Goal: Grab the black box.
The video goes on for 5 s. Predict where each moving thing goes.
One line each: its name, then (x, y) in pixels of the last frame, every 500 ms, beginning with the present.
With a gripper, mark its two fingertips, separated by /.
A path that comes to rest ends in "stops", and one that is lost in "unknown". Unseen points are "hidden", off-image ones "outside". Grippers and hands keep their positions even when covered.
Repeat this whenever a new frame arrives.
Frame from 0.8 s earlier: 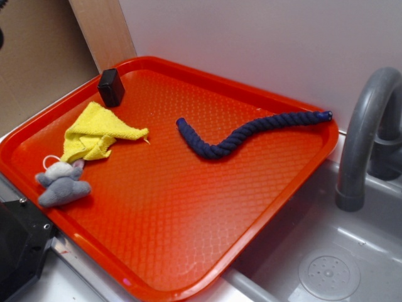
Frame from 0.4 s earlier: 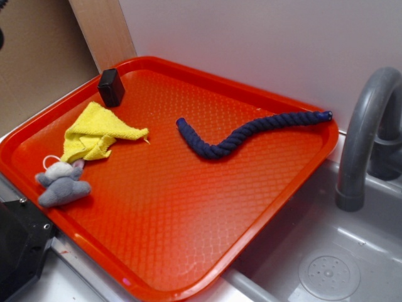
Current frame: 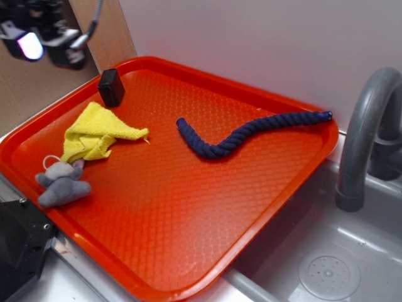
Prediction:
black box: (111, 88) (111, 88) (112, 84) (117, 82) (120, 81) (120, 81) (120, 81) (121, 82) (124, 85) stops
robot's right gripper: (32, 58)/(66, 65) (66, 75)/(102, 65) (82, 98)/(117, 95) (111, 100)/(130, 100) (104, 70)/(114, 69) (78, 62)/(103, 54) (77, 67)/(115, 54) (116, 86)/(149, 77) (133, 84)/(149, 80) (102, 49)/(113, 46) (77, 29)/(109, 19)

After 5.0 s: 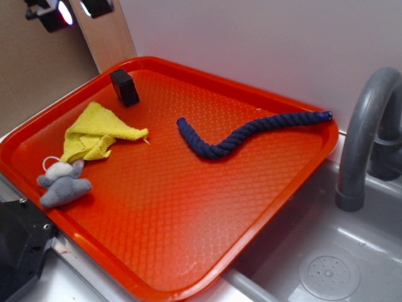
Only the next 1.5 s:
black box: (125, 87) (120, 82) (95, 55) (70, 29)
robot's right gripper: (77, 29)/(109, 19) (112, 80)/(151, 71) (136, 94)/(163, 91) (98, 40)/(121, 40)

